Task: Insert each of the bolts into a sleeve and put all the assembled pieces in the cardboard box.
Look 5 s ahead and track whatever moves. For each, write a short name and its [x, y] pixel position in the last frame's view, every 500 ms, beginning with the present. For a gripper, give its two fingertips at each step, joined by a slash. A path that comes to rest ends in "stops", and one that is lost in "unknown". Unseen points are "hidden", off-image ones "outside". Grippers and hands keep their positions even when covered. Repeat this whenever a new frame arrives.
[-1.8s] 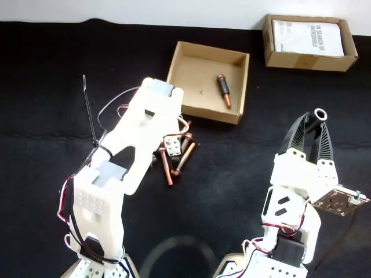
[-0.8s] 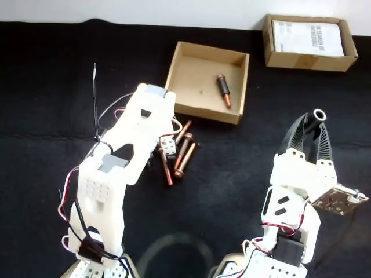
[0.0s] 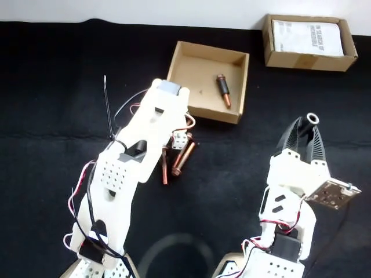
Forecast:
copper bolt: [165, 164] [166, 134] [212, 112] [197, 112] [194, 122] [210, 102] [235, 85] [248, 97] [247, 99] [244, 104] [239, 112]
black sleeve: [307, 125] [299, 125] [278, 115] [278, 115] [278, 115] [264, 118] [250, 119] [245, 122] [245, 122] hidden hidden
left gripper: [161, 153]/[169, 155] [162, 120]/[170, 122] [206, 98]/[215, 101] [193, 105]/[203, 109] [189, 110]/[202, 118] [205, 85]/[220, 95] [233, 71]/[248, 78] [246, 84]/[261, 92] [245, 87]/[259, 94] [241, 95]/[253, 101] [235, 104]/[249, 110]
right gripper: [301, 118]/[315, 126] [292, 118]/[307, 126] [271, 109]/[287, 116] [270, 109]/[286, 116] [270, 109]/[286, 116] [255, 114]/[271, 119] [241, 117]/[257, 120] [238, 119]/[254, 122] [237, 119]/[253, 122] [234, 119]/[250, 121] [230, 119]/[246, 120]

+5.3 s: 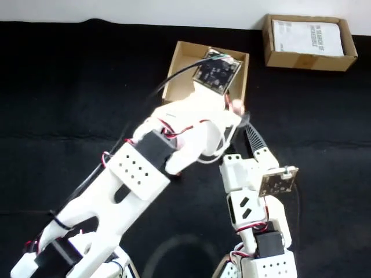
copper bolt: [235, 119] [235, 123] [239, 112] [241, 99] [231, 71] [216, 65] [212, 78] [209, 90] hidden hidden [208, 95]
black sleeve: [235, 123] [235, 123] [239, 112] [241, 99] [231, 68] [217, 60] hidden hidden hidden hidden hidden
left gripper: [230, 108]/[249, 115] [197, 126]/[239, 152] [151, 141]/[174, 153] [109, 151]/[115, 152] [97, 139]/[101, 140] [96, 153]/[100, 153] [91, 158]/[96, 159] [89, 161]/[93, 162] stops
right gripper: [228, 119]/[244, 119] [227, 119]/[243, 118] [231, 108]/[248, 107] [232, 94]/[250, 93] [222, 65]/[239, 66] [209, 57]/[224, 58] [206, 74]/[219, 74] [203, 89]/[215, 88] [198, 91]/[212, 88] [190, 94]/[205, 91] [174, 115]/[188, 110]

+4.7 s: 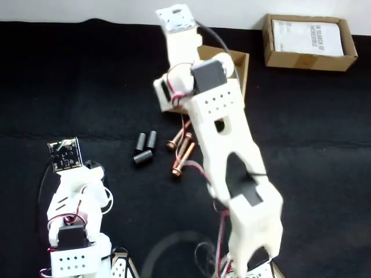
black sleeve: [151, 140] [151, 140] hidden hidden hidden hidden hidden hidden hidden hidden [268, 178]
right gripper: [185, 98]/[201, 94] [166, 126]/[180, 121] [158, 138]/[172, 134] [153, 139]/[167, 135] [148, 140]/[162, 136] [144, 140]/[158, 137] [146, 139]/[157, 137] [161, 125]/[171, 122] [194, 87]/[205, 85] [230, 110]/[243, 109] [260, 178]/[277, 180]

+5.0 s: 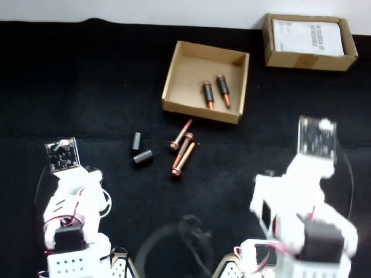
black sleeve: [268, 178] [289, 181] [309, 176] [329, 161] [340, 151] [345, 146] [346, 145] [346, 145] [346, 145] [331, 138] [326, 136]
copper bolt: [181, 135] [181, 135] [181, 135] [181, 135] [181, 135] [181, 135] [176, 127] [169, 118] [163, 111] stops
left gripper: [88, 166]/[92, 167] [88, 168]/[93, 169] [100, 168]/[106, 169] [131, 166]/[138, 168] [153, 152]/[161, 156] [163, 144]/[173, 150] [157, 134]/[166, 137] [147, 124]/[155, 123] [141, 114]/[151, 109] [146, 117]/[164, 109] [148, 121]/[163, 110]
right gripper: [260, 178]/[277, 180] [281, 176]/[298, 182] [302, 168]/[318, 178] [323, 152]/[336, 164] [335, 142]/[348, 155] [341, 137]/[354, 150] [342, 136]/[355, 149] [342, 136]/[355, 148] [341, 136]/[354, 148] [325, 129]/[340, 139] [321, 127]/[336, 137]

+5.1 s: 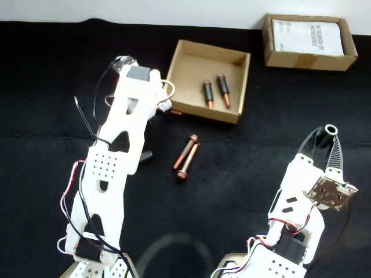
black sleeve: [326, 136] [326, 136] [322, 136] [318, 136] [292, 135] [260, 134] [234, 133] stops
copper bolt: [163, 110] [164, 103] [164, 104] [163, 104] [164, 96] [166, 85] [163, 77] [142, 82] [132, 88] [167, 97] [218, 93]
left gripper: [148, 122]/[162, 111] [148, 115]/[159, 101] [148, 112]/[157, 101] [148, 108]/[154, 100] [153, 95]/[159, 90] [158, 78]/[166, 77] [158, 67]/[168, 69] [136, 74]/[149, 76] [125, 82]/[138, 85] [162, 91]/[173, 95] [213, 81]/[228, 88]
right gripper: [321, 127]/[336, 137] [321, 127]/[336, 137] [316, 127]/[331, 136] [311, 127]/[327, 135] [284, 128]/[300, 133] [252, 128]/[268, 131] [225, 128]/[242, 130] stops

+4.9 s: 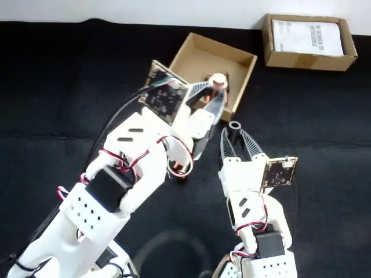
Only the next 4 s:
black sleeve: [234, 133] [234, 133] [234, 133] [234, 133] [234, 133] [234, 134] [234, 135] [235, 135] [234, 107]
copper bolt: [214, 95] [230, 87] [233, 95] [234, 107] [234, 118] [234, 127] [234, 135] [235, 135] [235, 107]
left gripper: [209, 83]/[224, 90] [227, 73]/[241, 80] [231, 82]/[244, 89] [230, 97]/[243, 103] [230, 111]/[242, 117] [216, 123]/[241, 133] [199, 134]/[239, 150] [135, 114]/[184, 118] [89, 136]/[141, 137]
right gripper: [225, 128]/[242, 130] [225, 128]/[242, 130] [225, 128]/[242, 130] [225, 128]/[242, 130] [225, 128]/[242, 130] [225, 128]/[242, 130] [224, 127]/[242, 130] [224, 126]/[243, 128] [223, 99]/[243, 101]

